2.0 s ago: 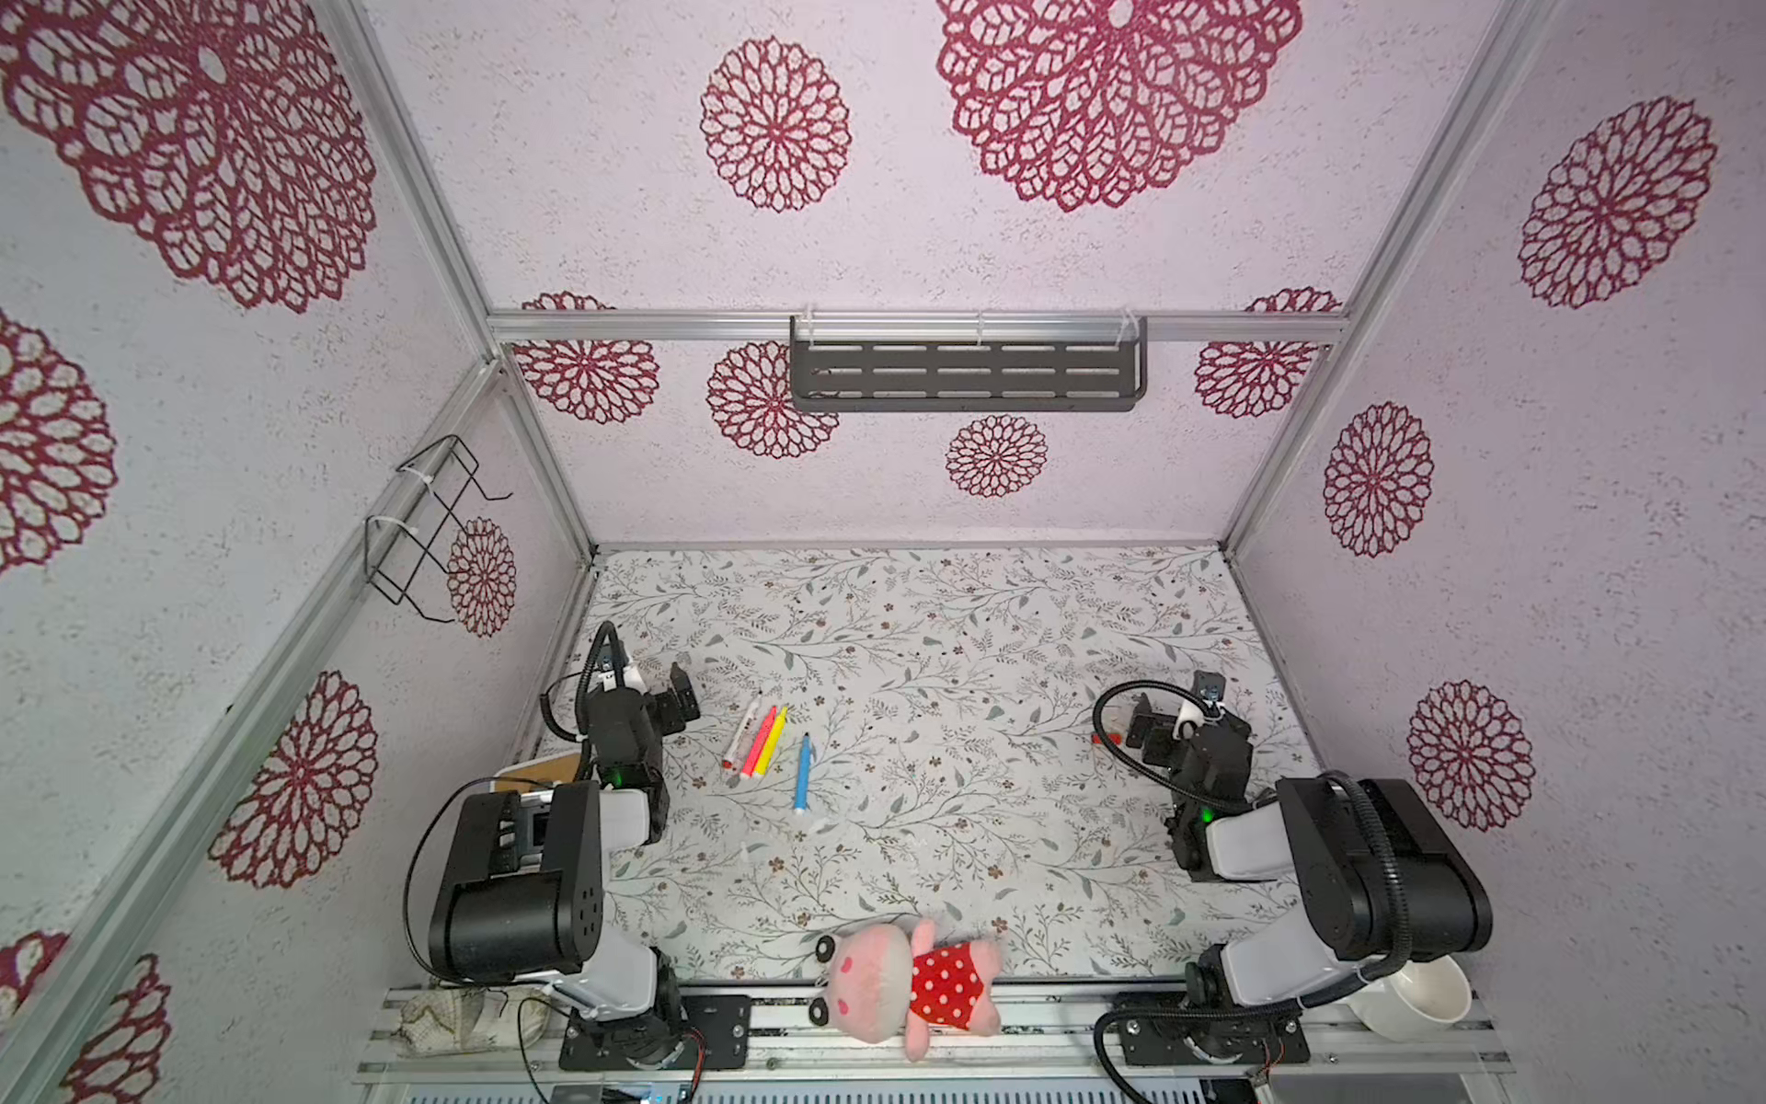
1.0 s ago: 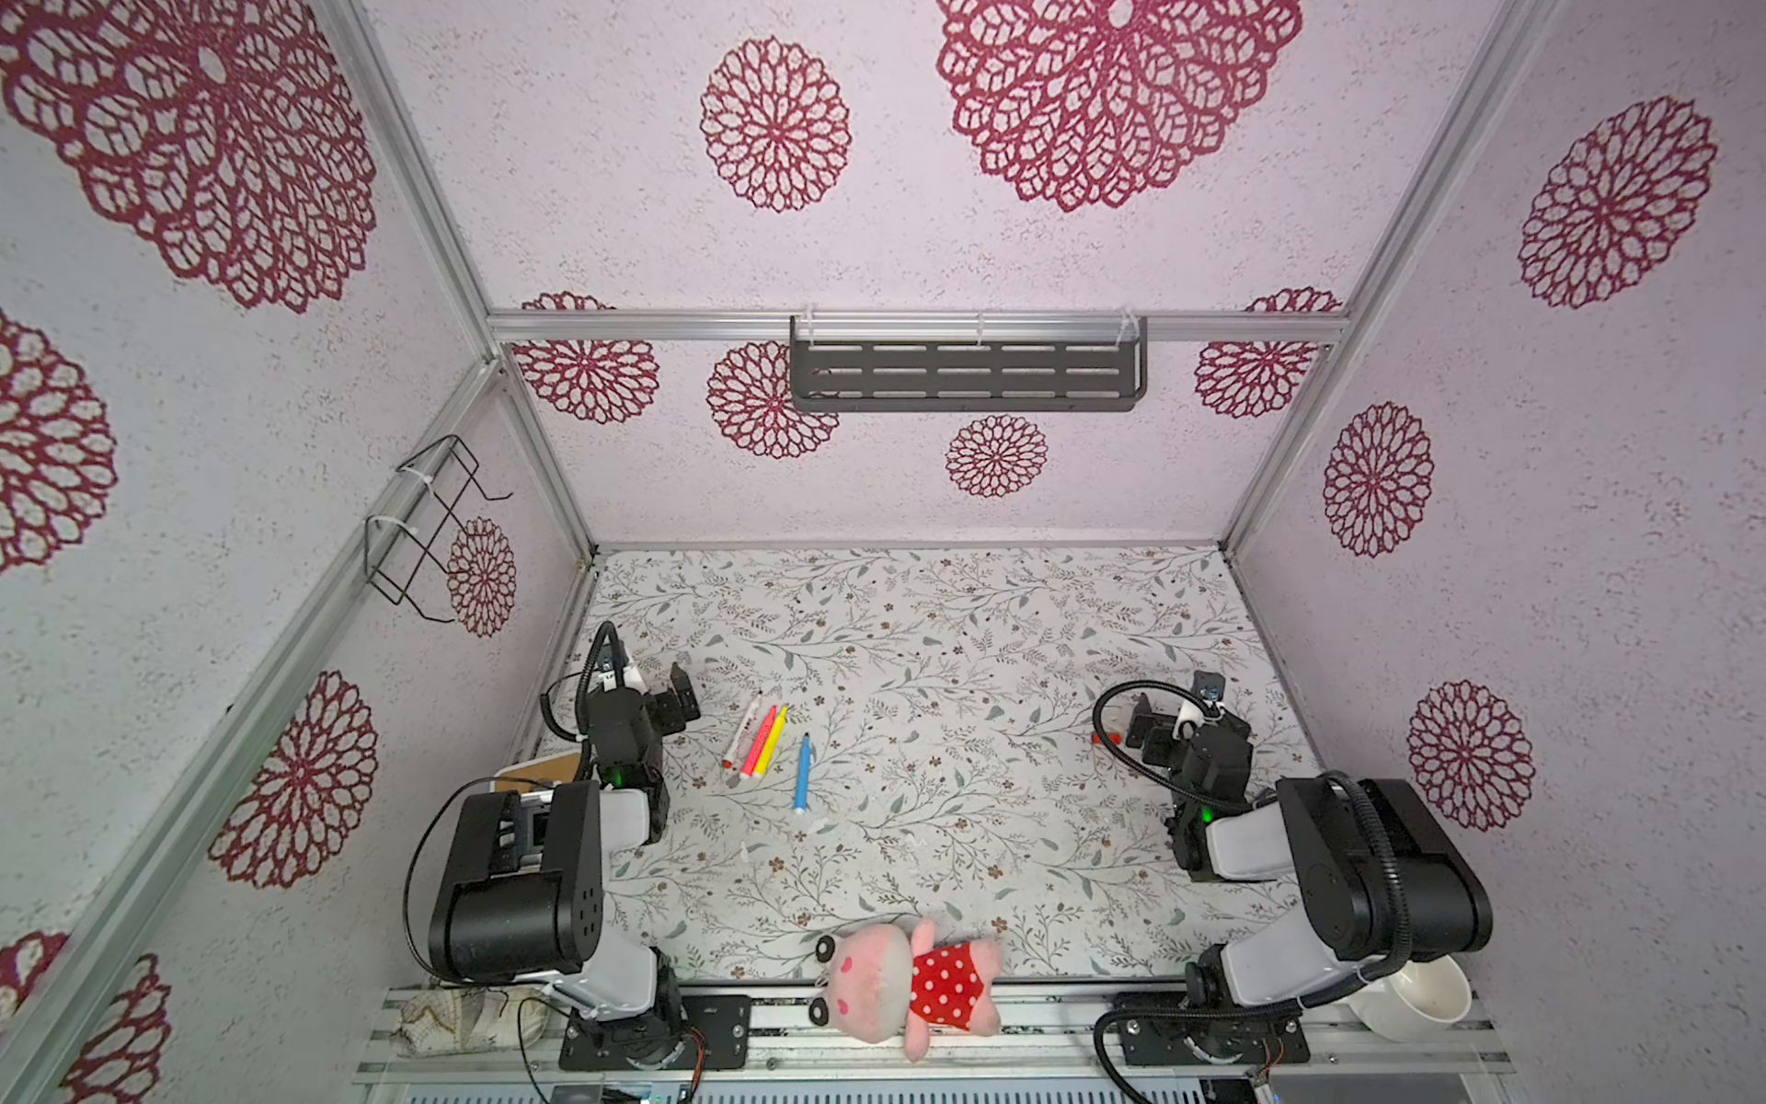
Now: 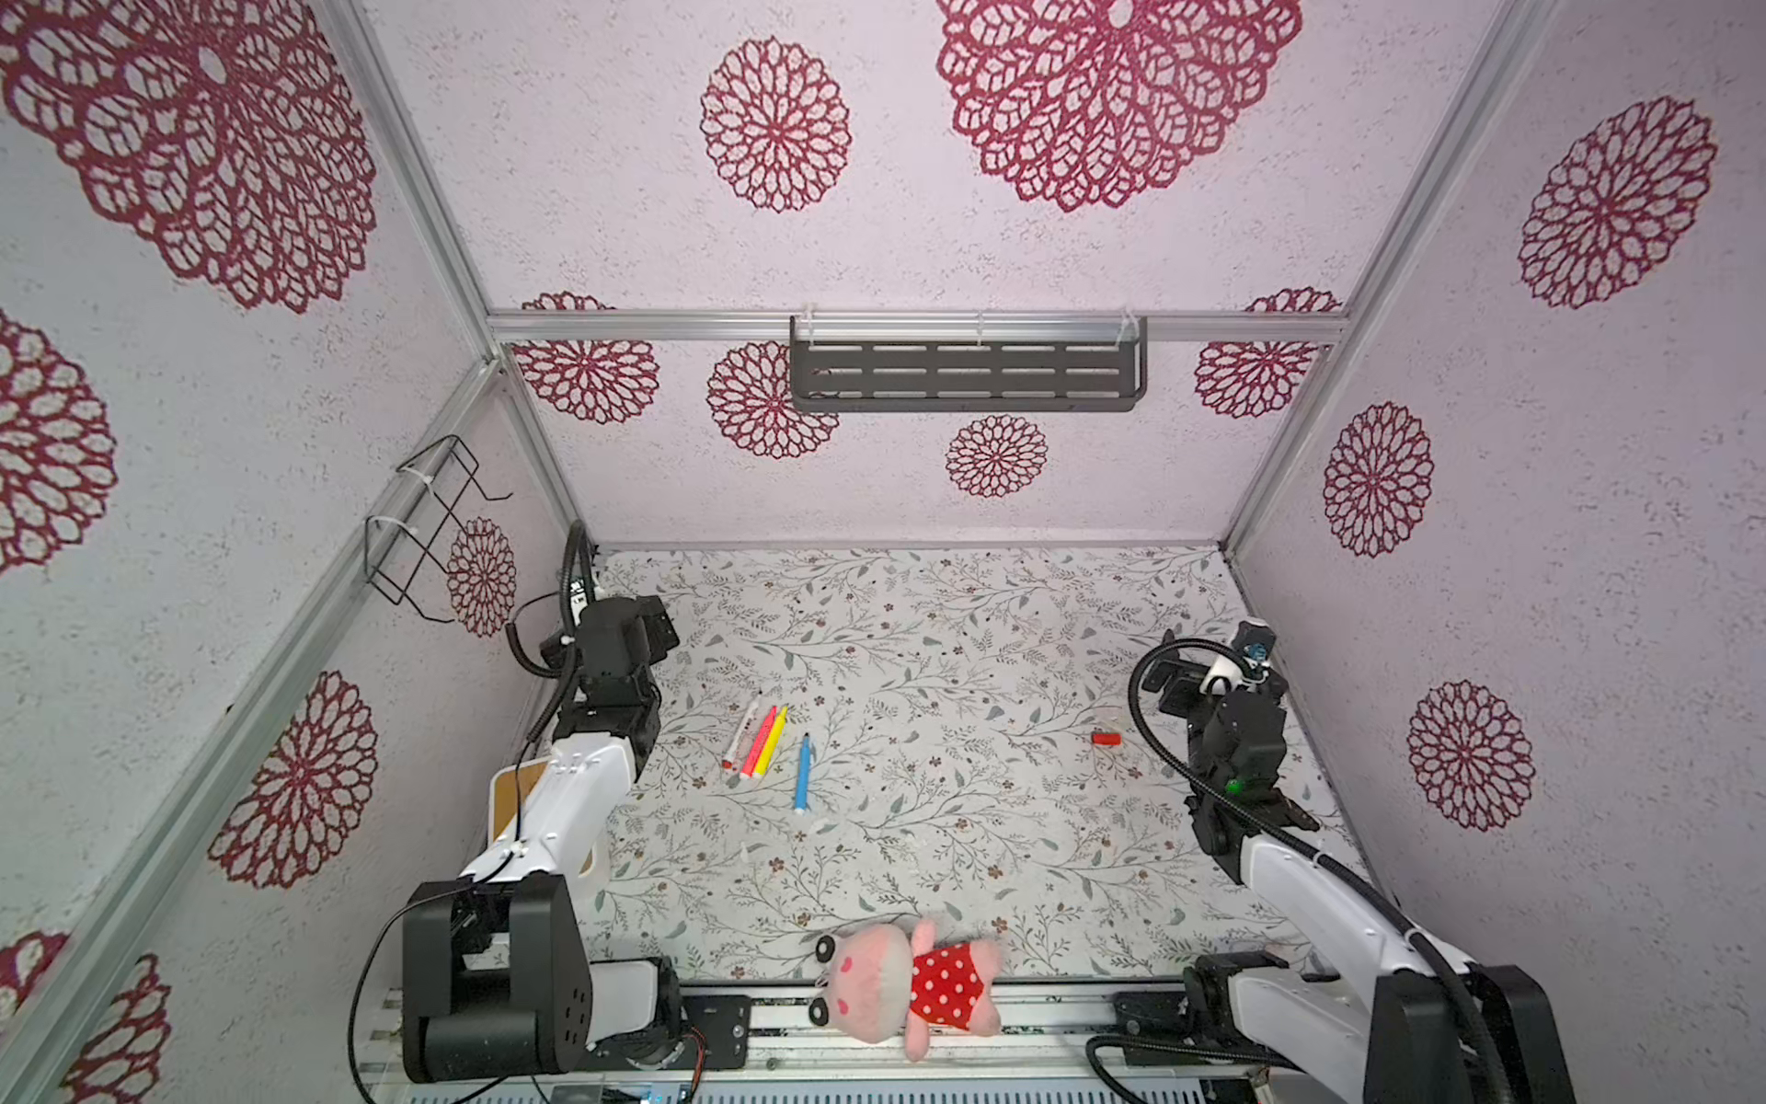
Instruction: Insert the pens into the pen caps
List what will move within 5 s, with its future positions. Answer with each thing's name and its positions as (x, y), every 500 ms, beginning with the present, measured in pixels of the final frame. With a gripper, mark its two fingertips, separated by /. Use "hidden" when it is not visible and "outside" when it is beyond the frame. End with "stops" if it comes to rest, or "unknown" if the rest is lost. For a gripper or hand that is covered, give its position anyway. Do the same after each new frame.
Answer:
robot's left gripper: (565, 638)/(637, 606) (666, 645)/(731, 616) (715, 722)/(762, 706) (726, 736)/(763, 724) (716, 732)/(747, 721) (724, 729)/(752, 720) (727, 743)/(751, 736) (737, 741)/(746, 738) (733, 722)/(742, 719) (808, 711)/(818, 711) (870, 748)/(878, 751)
robot's right gripper: (1169, 637)/(1245, 656) (1153, 624)/(1214, 662) (1075, 648)/(1138, 667) (1098, 690)/(1166, 716) (1106, 709)/(1170, 739) (1106, 713)/(1170, 743) (1107, 711)/(1170, 741) (1107, 711)/(1170, 741) (1094, 715)/(1152, 741) (1049, 708)/(1091, 720) (979, 746)/(1011, 741)

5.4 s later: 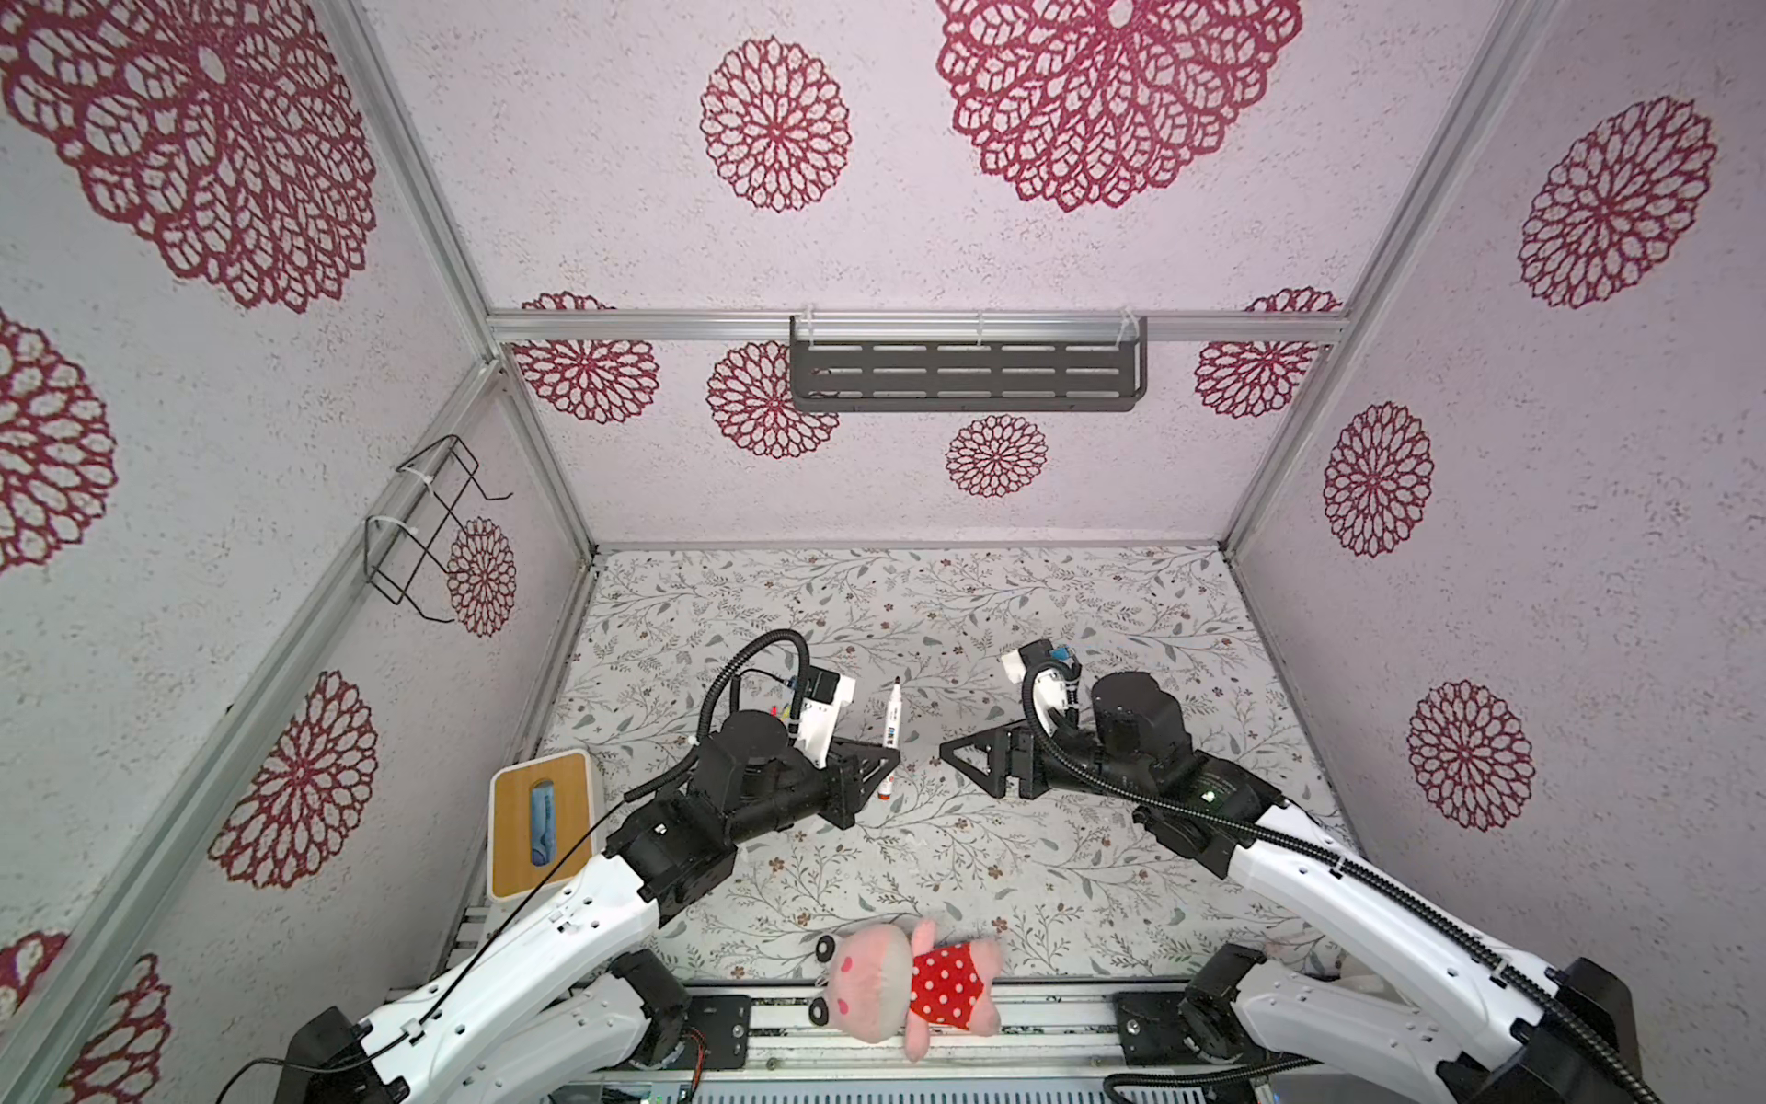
white marker pen: (891, 740) (910, 746) (918, 752) (920, 753) (922, 753) (924, 753) (927, 751) (927, 751) (901, 744) (870, 741) (856, 742)
robot's left gripper: (889, 755)/(898, 759) (907, 761)/(916, 765) (915, 766)/(924, 771) (922, 772)/(930, 777) (923, 767)/(931, 771) (913, 759)/(951, 782) (926, 773)/(952, 791) (932, 779)/(941, 785) (913, 768)/(923, 773) (871, 765)/(881, 769) (862, 766)/(872, 769)
robot's right gripper: (941, 752)/(973, 741) (928, 745)/(957, 733) (914, 740)/(939, 728) (909, 736)/(923, 730) (914, 736)/(920, 734) (914, 738)/(920, 735) (916, 735)/(922, 732) (917, 736)/(922, 734) (928, 739)/(964, 732) (1079, 692)/(1141, 733) (1107, 674)/(1165, 724)

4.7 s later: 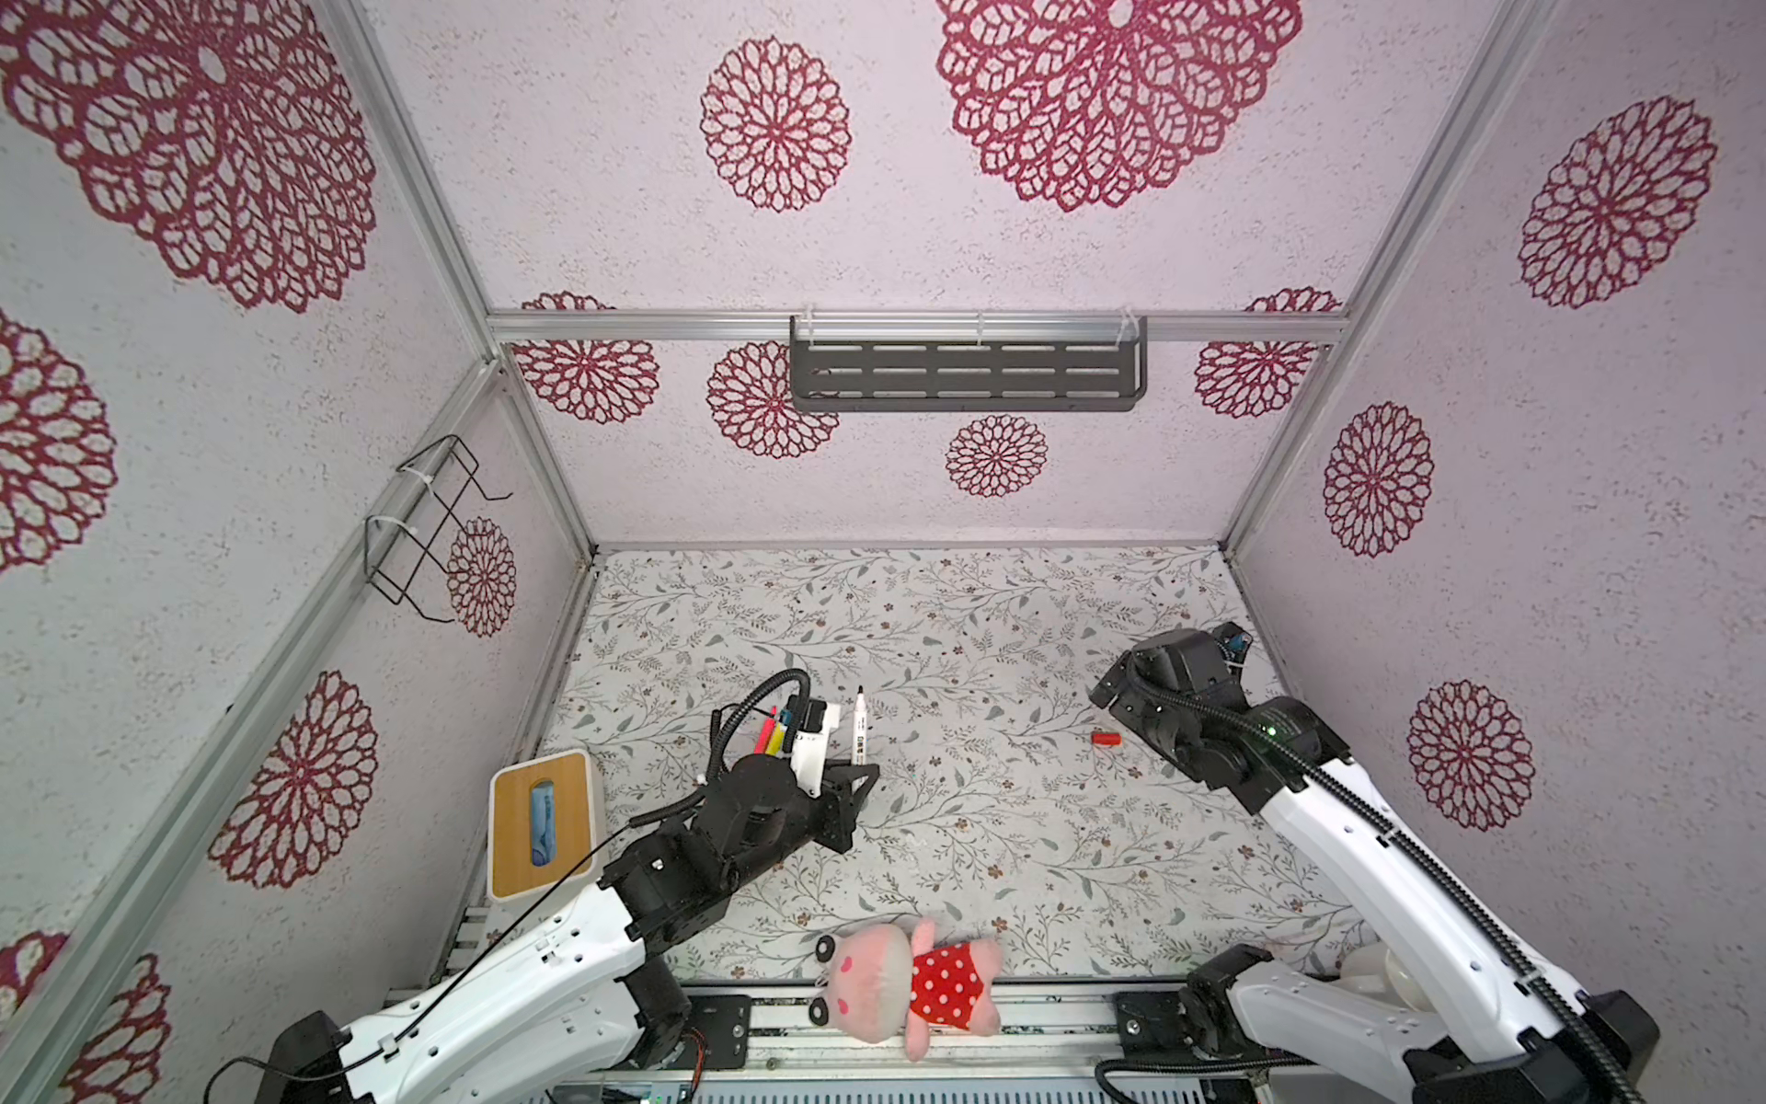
white marker pen: (861, 742) (855, 742) (851, 742) (845, 742) stops
robot's right gripper: (1112, 680)/(1176, 730) (1117, 679)/(1169, 736) (1122, 701)/(1161, 761) (1115, 726)/(1141, 765) (1107, 718)/(1128, 748) (1106, 723)/(1123, 746) (1103, 725)/(1121, 748) (1101, 725)/(1118, 748) (1102, 731)/(1118, 752) (1104, 741)/(1112, 750) (1081, 743)/(1089, 750)

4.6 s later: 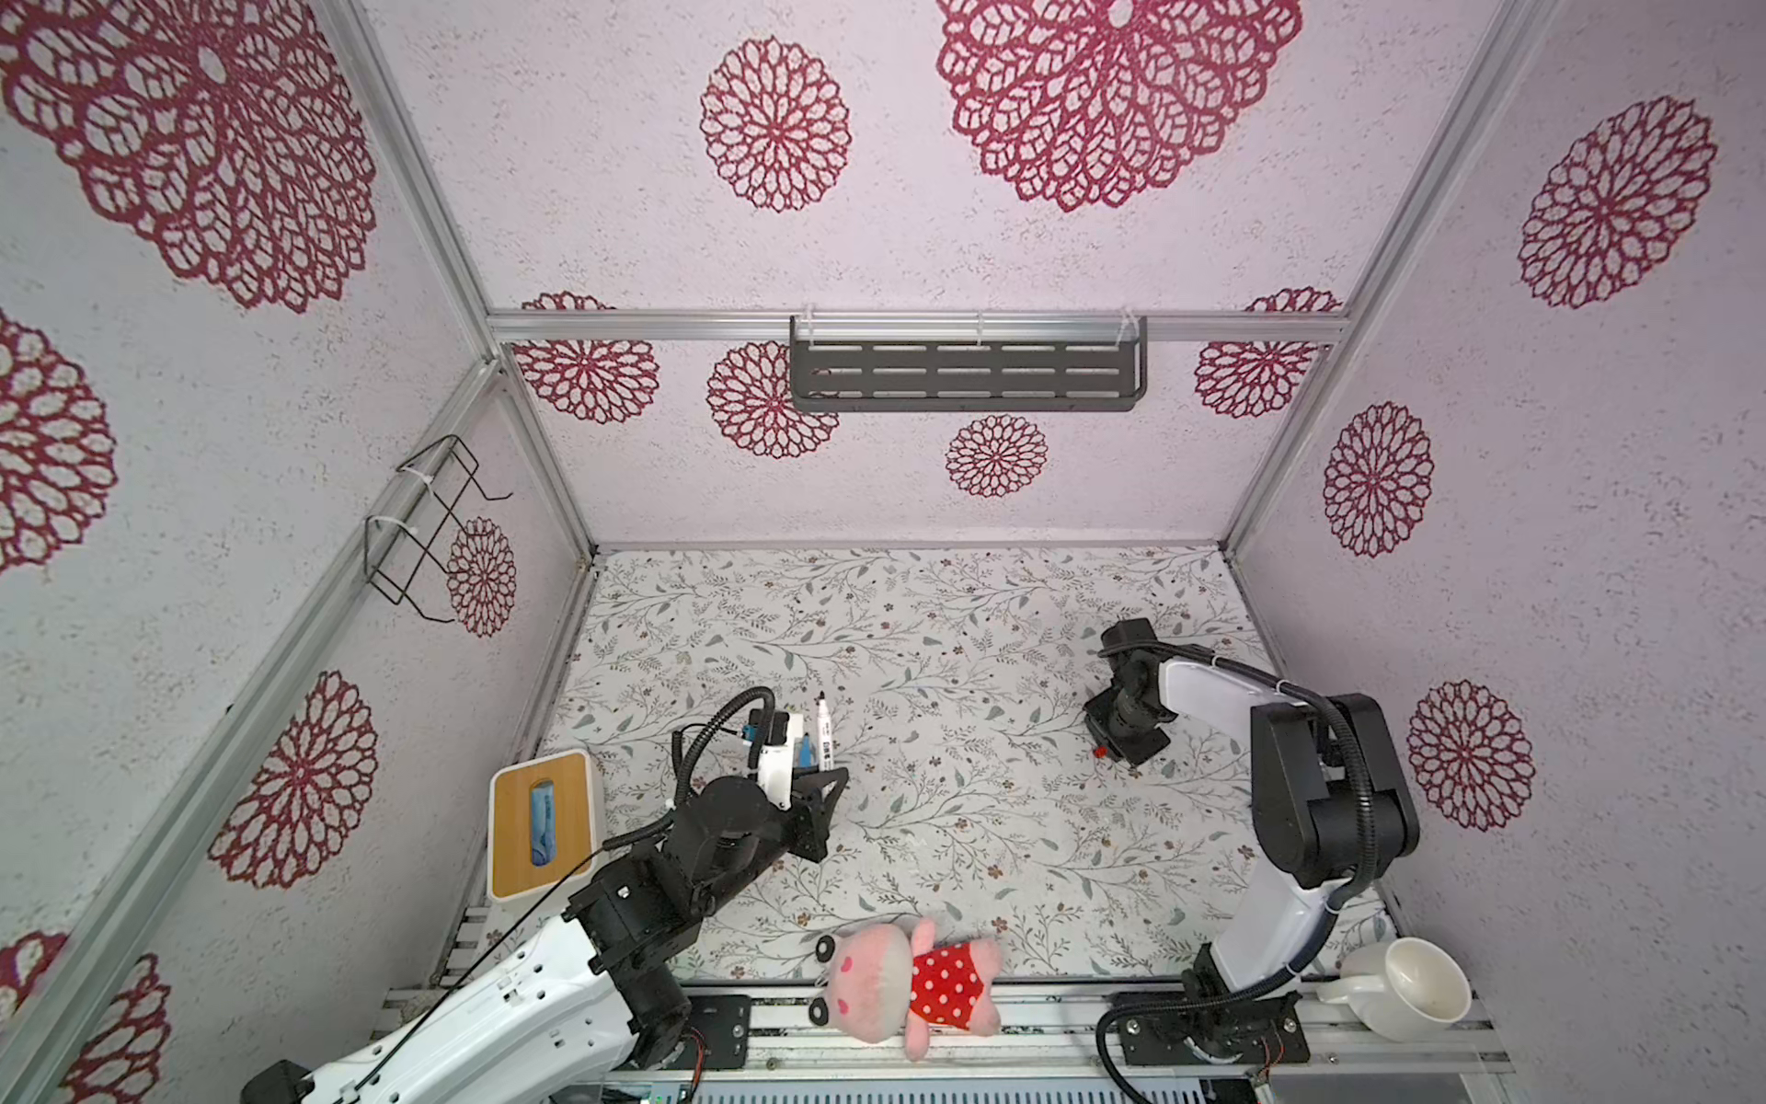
white marker pen: (825, 745) (841, 753) (874, 766) (921, 783) (954, 789) stops
red pen cap: (1104, 751) hidden (1051, 696) (1048, 689) (1041, 688) (1026, 695) (1007, 705) (996, 715) (992, 726) (987, 736) (979, 738)
robot's left gripper: (833, 771)/(844, 774) (840, 776)/(850, 779) (879, 791)/(889, 795) (930, 822)/(939, 828) (966, 817)/(974, 824) (975, 831)/(982, 838) (976, 832)/(983, 840) (977, 829)/(984, 837) stops
robot's right gripper: (1101, 744)/(1109, 753) (1077, 736)/(1086, 743) (1057, 697)/(1065, 700) (1034, 681)/(1040, 683) (1032, 685)/(1038, 685) (1023, 687)/(1029, 686) (1000, 701)/(1005, 698) (988, 712)/(993, 710) (979, 725)/(984, 722) (976, 740)/(981, 737) (972, 740)/(977, 736)

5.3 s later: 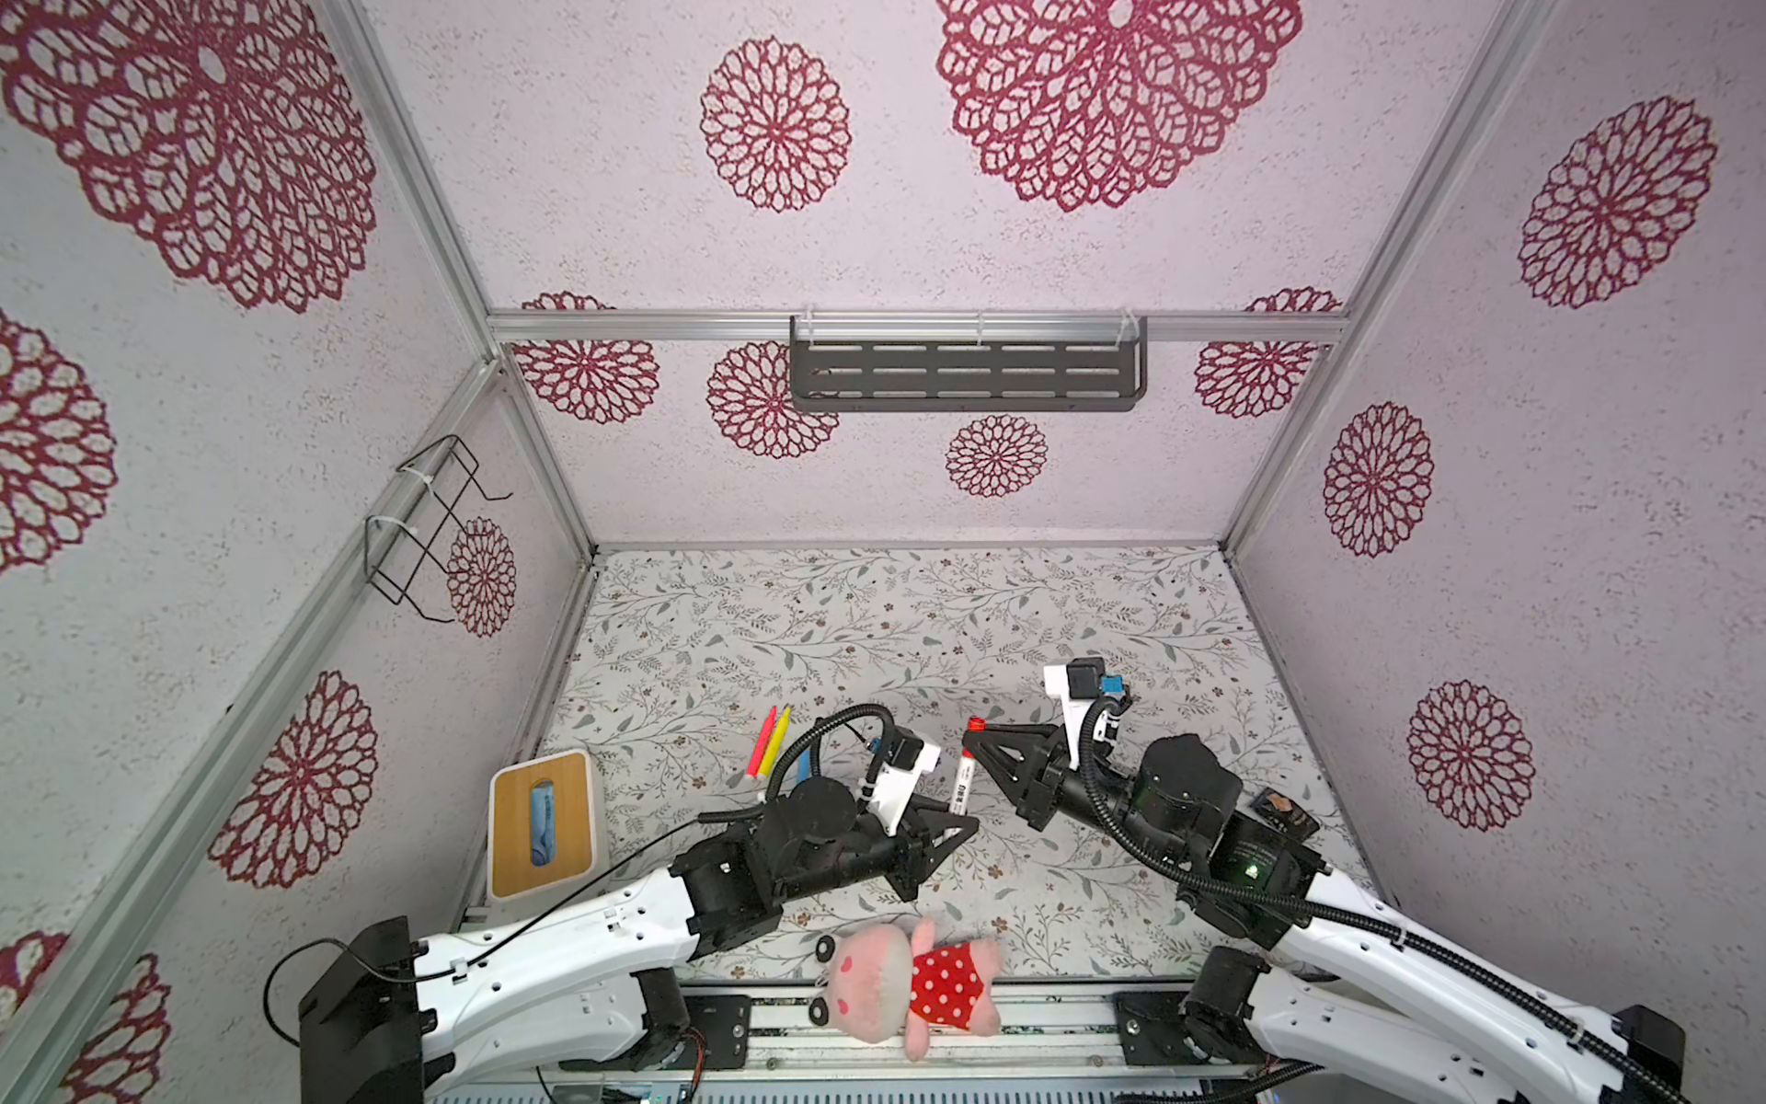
white marker pen: (960, 789) (949, 787) (925, 763) (926, 766) (933, 776) (935, 783) (920, 786) stops
red pen cap: (971, 737) (960, 734) (928, 710) (928, 714) (938, 725) stops
robot's left gripper: (965, 812)/(973, 820) (953, 807)/(961, 815) (931, 776)/(940, 783) (934, 788)/(943, 796) (940, 798)/(950, 806) (941, 798)/(952, 806) (926, 803)/(937, 811) stops
robot's right gripper: (964, 739)/(969, 735) (952, 741)/(960, 734) (956, 792)/(977, 765) (990, 735)/(1028, 715) (968, 725)/(1019, 700) (943, 710)/(995, 679) (917, 702)/(957, 682) (892, 697)/(919, 684) (889, 702)/(913, 690) (895, 706)/(903, 702) (894, 711)/(902, 706)

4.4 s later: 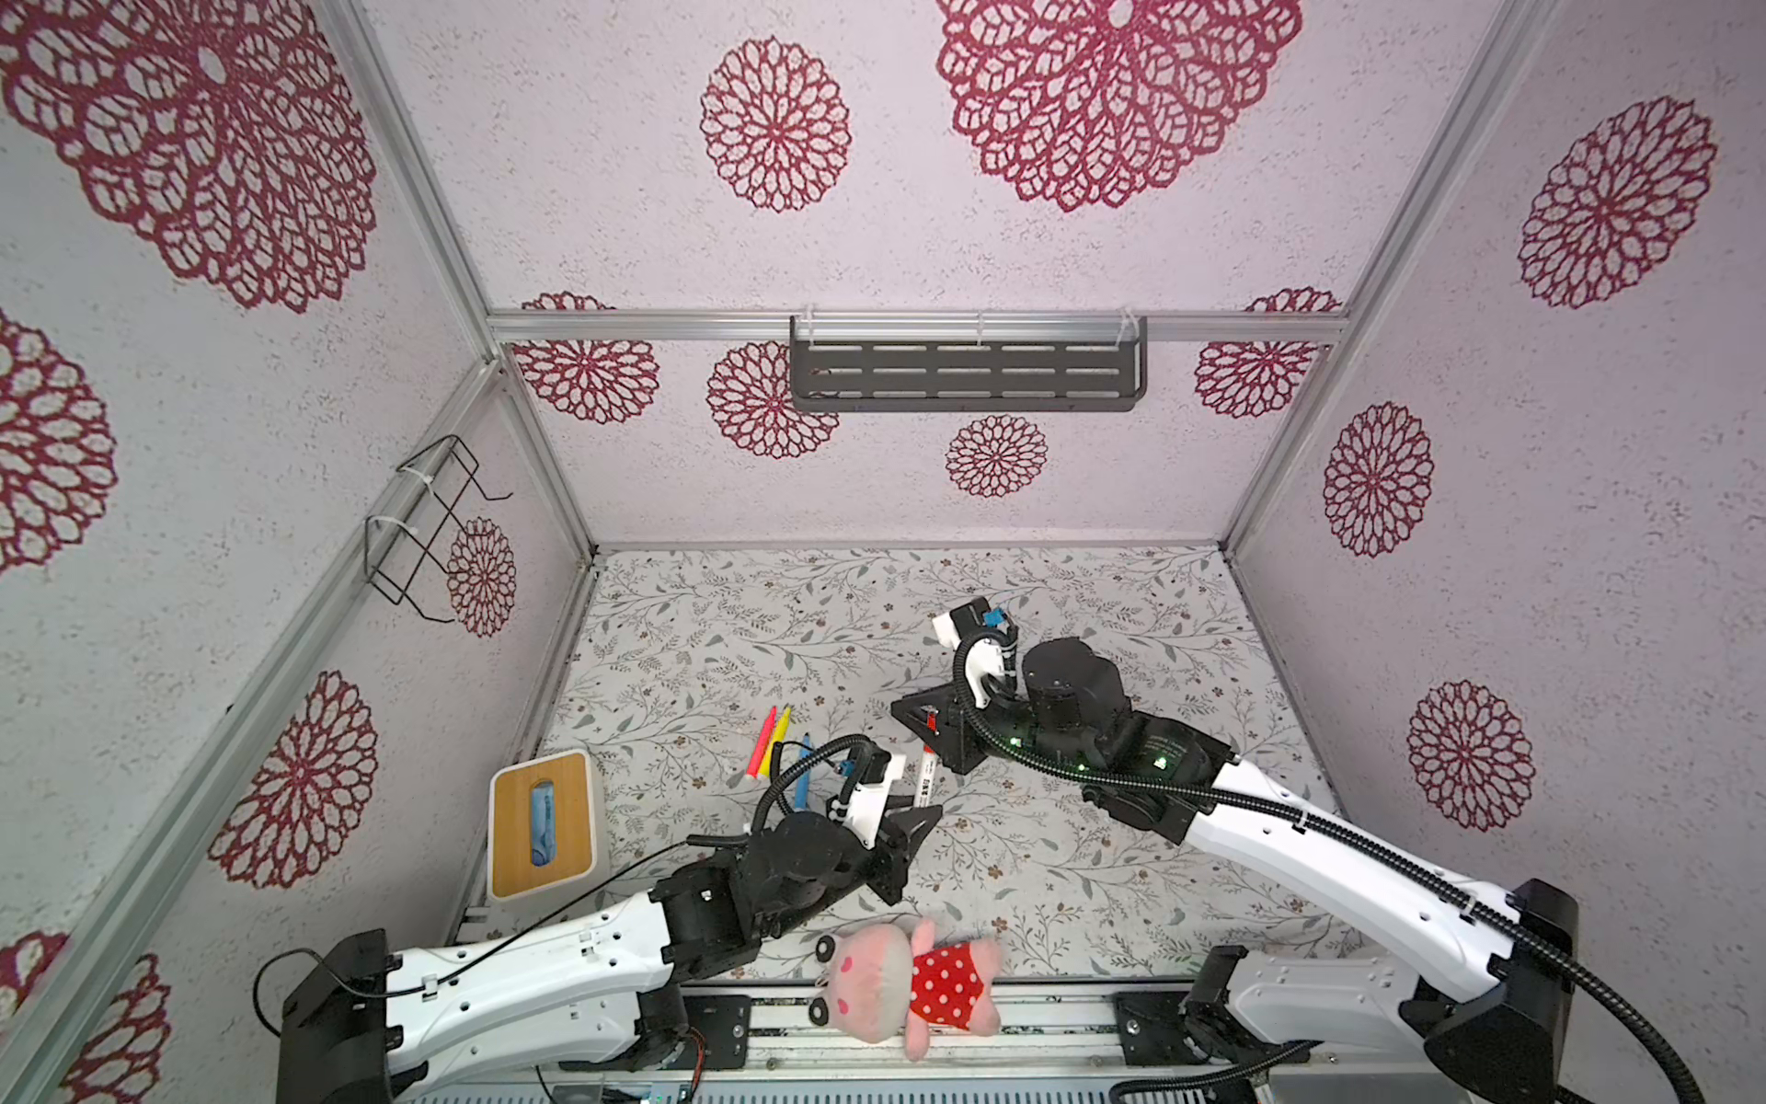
white marker pen: (924, 784) (919, 785) (914, 786) (911, 787) (911, 789) (906, 789) (892, 789) (900, 799) (908, 803) (901, 781) (858, 694)
red pen cap: (930, 731) (929, 731) (928, 731) (928, 732) (930, 734) (923, 736) (904, 739) (914, 753) (926, 760) (917, 737) (852, 642)
robot's left gripper: (928, 803)/(939, 811) (924, 806)/(934, 813) (915, 810)/(925, 817) (910, 805)/(919, 813) (910, 807)/(917, 814) (908, 809)/(915, 816) (896, 808)/(904, 815) (898, 808)/(905, 816) (910, 820)/(916, 829) (907, 803)/(913, 812) (872, 713)/(880, 719)
robot's right gripper: (896, 706)/(903, 702) (895, 712)/(902, 708) (896, 714)/(904, 710) (895, 708)/(903, 705) (892, 709)/(900, 705) (886, 715)/(893, 711) (866, 726)/(874, 722) (875, 730)/(884, 726) (889, 742)/(896, 737) (889, 755)/(903, 743) (894, 871)/(909, 841)

